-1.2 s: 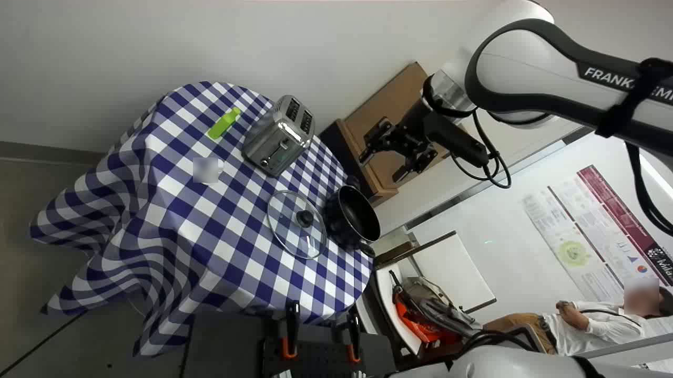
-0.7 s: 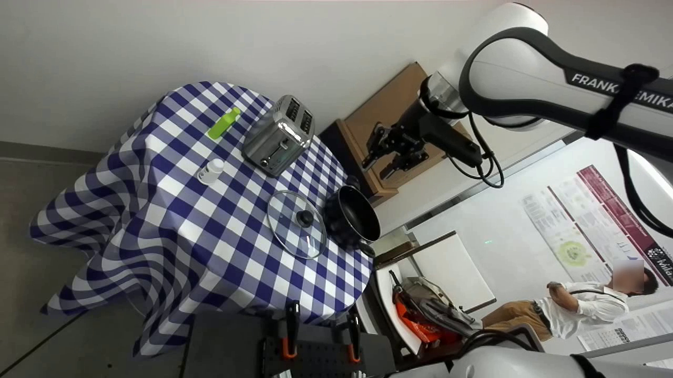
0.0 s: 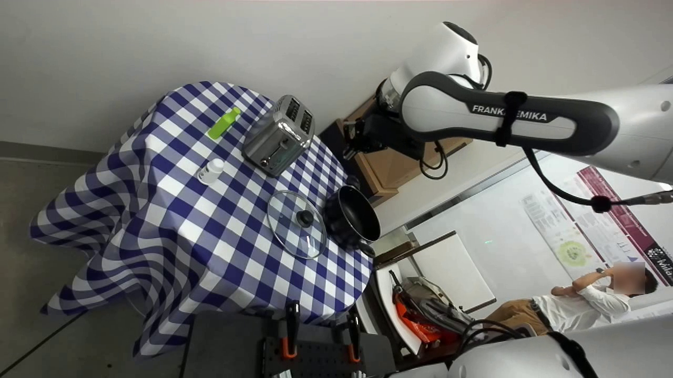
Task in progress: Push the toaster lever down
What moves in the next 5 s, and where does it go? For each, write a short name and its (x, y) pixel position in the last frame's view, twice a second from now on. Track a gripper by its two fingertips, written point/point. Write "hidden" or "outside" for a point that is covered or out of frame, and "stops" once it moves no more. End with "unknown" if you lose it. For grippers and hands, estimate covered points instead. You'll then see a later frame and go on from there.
toaster lever: (284, 144) (284, 144) (284, 144) (282, 145) (281, 147) (276, 151) (269, 159) stops
gripper: (346, 155)/(346, 155) (320, 143)/(320, 143) (303, 134)/(303, 134) (294, 137)/(294, 137) (286, 144)/(286, 144) (281, 151)/(280, 151) (274, 157)/(273, 157) (272, 159)/(272, 159) (276, 165)/(272, 163) (300, 171)/(278, 156) (346, 187)/(317, 170)

